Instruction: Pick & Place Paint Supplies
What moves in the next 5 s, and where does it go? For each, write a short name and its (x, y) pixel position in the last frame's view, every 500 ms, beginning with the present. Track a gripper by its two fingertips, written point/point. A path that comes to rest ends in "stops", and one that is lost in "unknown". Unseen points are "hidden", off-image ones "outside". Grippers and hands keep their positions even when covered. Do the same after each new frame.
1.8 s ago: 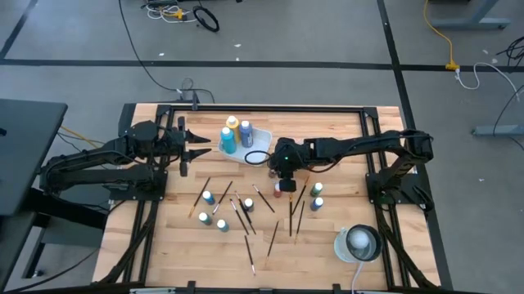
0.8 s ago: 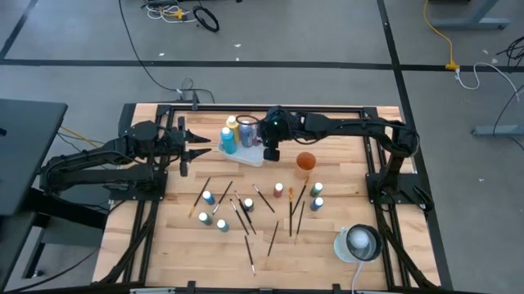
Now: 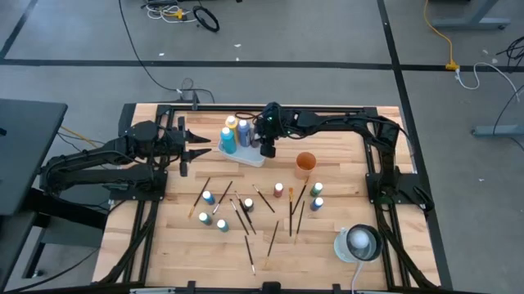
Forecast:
small red paint bottle: (278, 190) (278, 190) (278, 190) (278, 190) hidden hidden hidden hidden hidden hidden (255, 142)
robot's left gripper: (211, 141)/(212, 149) (211, 141)/(212, 149) (211, 141)/(212, 149) (211, 141)/(212, 149) (211, 140)/(212, 148) (216, 149)/(216, 157) (222, 151)/(222, 159) stops
robot's right gripper: (256, 140)/(256, 134) (252, 138)/(253, 129) (252, 142)/(253, 132) (262, 169)/(262, 159) (267, 181)/(267, 171) (275, 187)/(276, 177) (277, 192)/(278, 182) (279, 192)/(280, 182) (271, 192)/(271, 186) (257, 159)/(256, 152) (258, 141)/(258, 135)

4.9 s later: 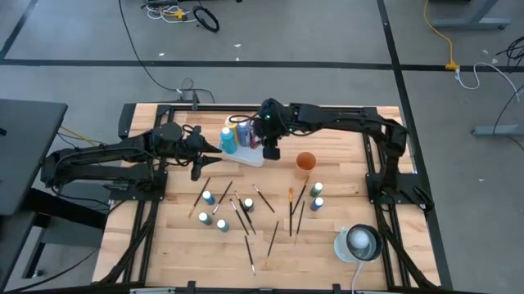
robot's right gripper: (258, 142)/(258, 136) (262, 139)/(263, 134) (261, 137)/(262, 131) (258, 135)/(259, 127) (255, 135)/(256, 126) (248, 183)/(245, 173) (246, 213)/(242, 203) (247, 207)/(244, 197) (248, 208)/(246, 200) (248, 204)/(246, 197) (255, 150)/(255, 143)

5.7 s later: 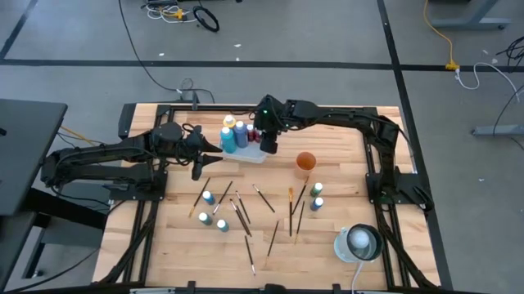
robot's left gripper: (223, 151)/(223, 159) (223, 151)/(223, 158) (223, 151)/(223, 159) (223, 151)/(223, 158) (223, 151)/(223, 158) (222, 168)/(220, 175) (218, 192)/(213, 200) (221, 187)/(217, 195) stops
robot's right gripper: (260, 137)/(262, 131) (263, 133)/(264, 128) (263, 131)/(264, 126) (263, 128)/(265, 120) (258, 129)/(260, 121) (248, 162)/(248, 152) (243, 198)/(241, 188) (284, 192)/(285, 182) (308, 198)/(311, 189) (324, 193)/(327, 184) (318, 190)/(318, 181)

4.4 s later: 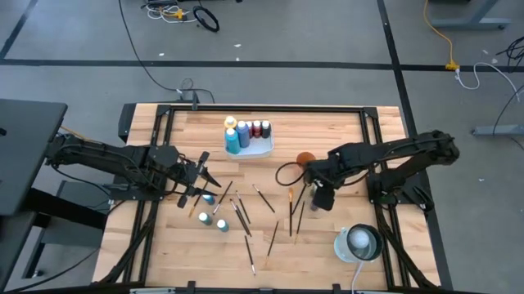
small green paint bottle: (316, 189) (316, 189) (316, 190) (315, 191) (312, 193) (292, 182) (260, 150) (256, 138) (254, 136) stops
robot's right gripper: (321, 195)/(325, 186) (322, 192)/(322, 183) (318, 191)/(317, 182) (319, 192)/(318, 183) (318, 191)/(318, 184) (296, 191)/(294, 185) (269, 150)/(268, 144) (261, 138)/(260, 133) (258, 135)/(257, 130) (249, 132)/(248, 125) (253, 123)/(252, 115)

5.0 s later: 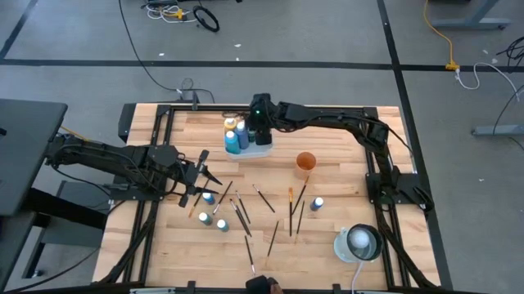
small dark blue paint bottle: (317, 204) (317, 204) (317, 204) hidden hidden hidden hidden hidden hidden hidden (289, 205)
robot's right gripper: (253, 123)/(252, 115) (261, 139)/(262, 130) (280, 179)/(280, 170) (303, 208)/(303, 199) (318, 204)/(316, 196) (318, 203)/(316, 195) (323, 206)/(322, 197) (320, 206)/(319, 197) (317, 206)/(315, 198) (315, 207)/(315, 200) (297, 207)/(296, 201)

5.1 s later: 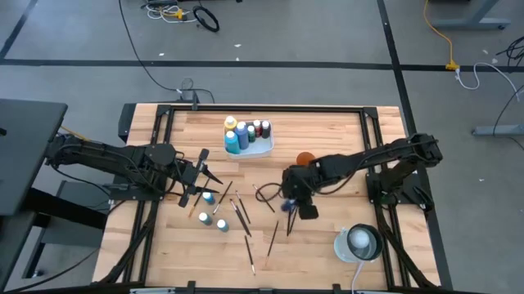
small dark blue paint bottle: (289, 205) (260, 172) (264, 135) (265, 134) hidden hidden hidden hidden hidden hidden hidden
white plastic tray: (249, 140) (249, 140) (249, 140) (249, 140) (251, 141) (254, 144) (258, 147) stops
large turquoise paint bottle: (232, 143) (232, 143) (232, 143) (232, 143) (234, 143) (238, 145) (241, 147) stops
large yellow paint bottle: (231, 129) (231, 129) (231, 129) (231, 129) (233, 129) (237, 131) (242, 133) stops
large blue paint bottle: (242, 136) (242, 136) (242, 136) (243, 136) (244, 136) (248, 138) (252, 140) stops
orange cup: (305, 165) (305, 165) (305, 165) (305, 165) (305, 166) (308, 169) (311, 172) stops
thin black paintbrush: (293, 222) (293, 222) (293, 222) (293, 222) (294, 222) (297, 224) (300, 226) (304, 227) (308, 228) stops
robot's right gripper: (292, 204)/(291, 197) (268, 172)/(265, 165) (271, 139)/(269, 133) (274, 138)/(271, 133) (279, 142)/(275, 138) (280, 155)/(276, 151) (277, 158)/(272, 154) (279, 148)/(274, 144) (279, 146)/(273, 143) (276, 146)/(270, 141) (270, 147)/(264, 142)

